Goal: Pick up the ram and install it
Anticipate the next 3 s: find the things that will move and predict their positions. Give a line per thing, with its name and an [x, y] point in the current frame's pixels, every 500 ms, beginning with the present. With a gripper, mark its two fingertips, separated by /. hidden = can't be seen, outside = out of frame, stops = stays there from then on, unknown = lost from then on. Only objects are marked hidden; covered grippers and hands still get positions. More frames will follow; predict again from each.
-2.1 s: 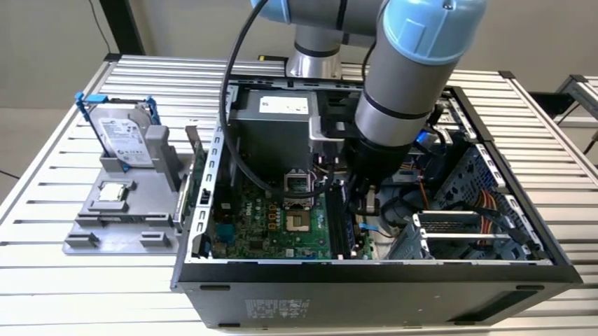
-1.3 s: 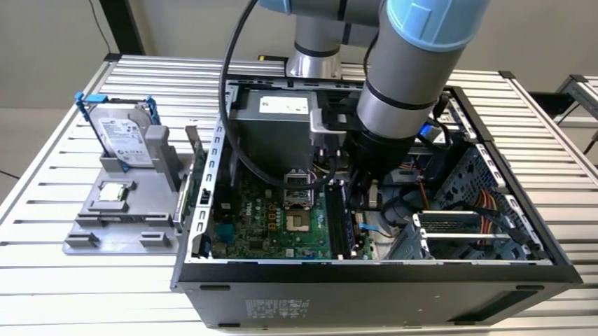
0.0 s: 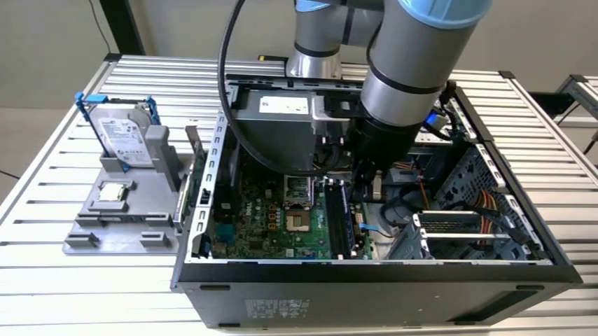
gripper: [353, 200]/[353, 200] [355, 196]/[355, 196] [356, 193]/[356, 193] [358, 187]/[358, 187] [359, 183]/[359, 183] stops

